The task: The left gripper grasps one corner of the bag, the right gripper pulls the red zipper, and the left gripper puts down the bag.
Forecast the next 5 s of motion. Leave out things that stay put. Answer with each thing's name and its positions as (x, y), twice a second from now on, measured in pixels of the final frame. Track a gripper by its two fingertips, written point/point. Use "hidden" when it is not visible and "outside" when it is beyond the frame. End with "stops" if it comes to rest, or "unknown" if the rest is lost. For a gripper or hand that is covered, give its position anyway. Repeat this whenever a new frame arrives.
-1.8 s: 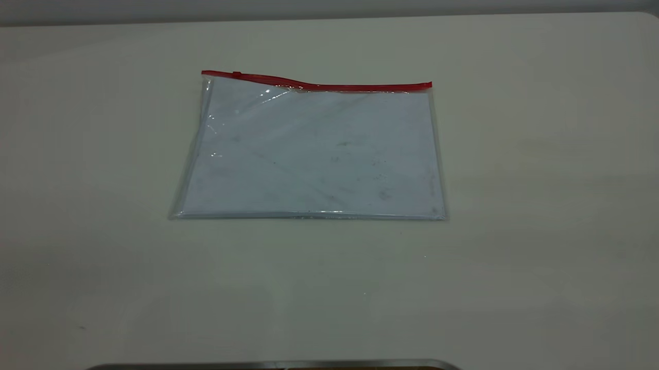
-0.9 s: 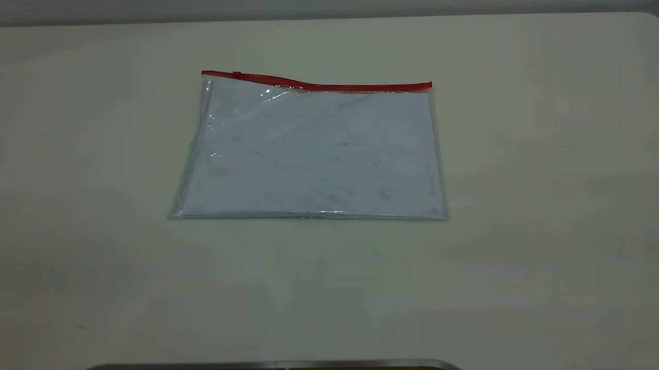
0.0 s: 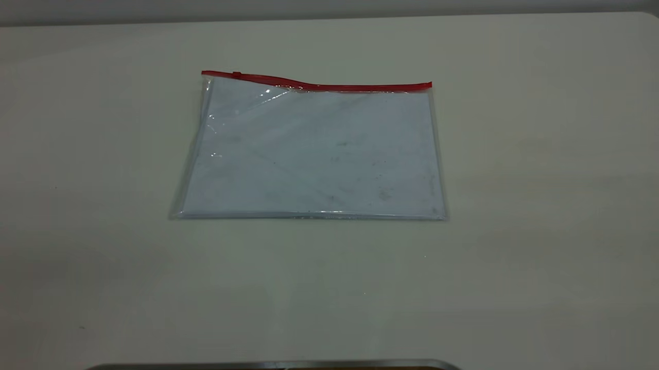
clear plastic bag with red zipper: (314, 150) (314, 150) (314, 150) (314, 150) (314, 150) (314, 150) (315, 148) (318, 145) (322, 143) (330, 145) (333, 146)
robot's left gripper: outside outside outside (42, 30)/(77, 25) (157, 81)/(180, 75) (206, 100)/(226, 95) (222, 96)/(228, 96) (232, 78)/(233, 78) (255, 69)/(255, 71) (266, 66)/(266, 68) (275, 66)/(275, 68)
robot's right gripper: outside outside outside outside (373, 6)/(400, 8) (379, 2)/(408, 4) (376, 2)/(405, 4) outside (309, 3)/(326, 1) (280, 42)/(298, 40) (275, 55)/(293, 53)

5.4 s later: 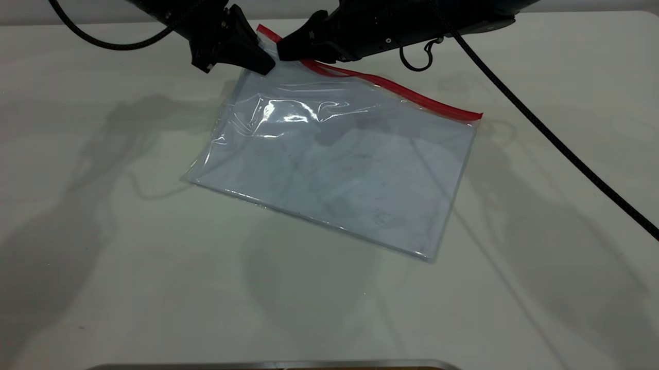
clear plastic bag with red zipper: (336, 147) (331, 151) (315, 138) (295, 125) (301, 143) (308, 161) (300, 160) (298, 157) (303, 159) (307, 158) (299, 144)
robot's left gripper: (275, 65)/(275, 68) (271, 67)/(271, 69) (263, 22)/(263, 24) outside outside outside (239, 0)/(242, 5) (246, 18)/(248, 26) (256, 33)/(256, 41) (262, 45)/(262, 47) (268, 31)/(268, 33)
robot's right gripper: (277, 53)/(287, 53) (281, 53)/(282, 53) (289, 30)/(290, 30) (301, 18)/(302, 18) (340, 55)/(342, 55) (335, 65)/(336, 65) (297, 34)/(298, 33) (283, 39)/(283, 39) (280, 22)/(281, 22) (280, 22)/(281, 22) (283, 17)/(283, 17)

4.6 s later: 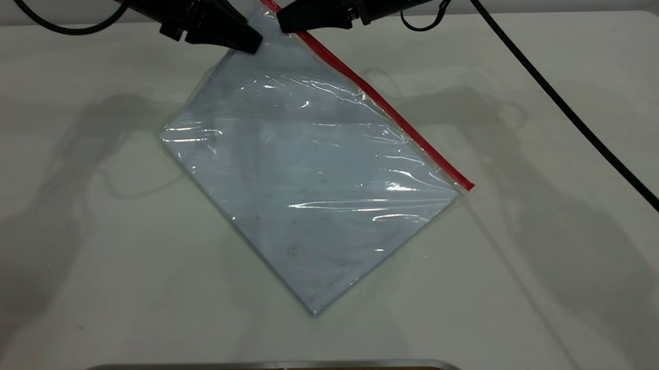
clear plastic bag with red zipper: (307, 157) (298, 142) (278, 126) (248, 101) (245, 89) (265, 115) (285, 142) (293, 152) stops
robot's left gripper: (262, 45)/(262, 47) (268, 29)/(268, 30) outside outside outside (257, 16)/(261, 18) outside outside stops
robot's right gripper: (280, 22)/(281, 22) (283, 18)/(284, 18) (290, 24)/(291, 24) (326, 73)/(326, 72) (405, 118)/(406, 117) (359, 27)/(368, 27) outside outside stops

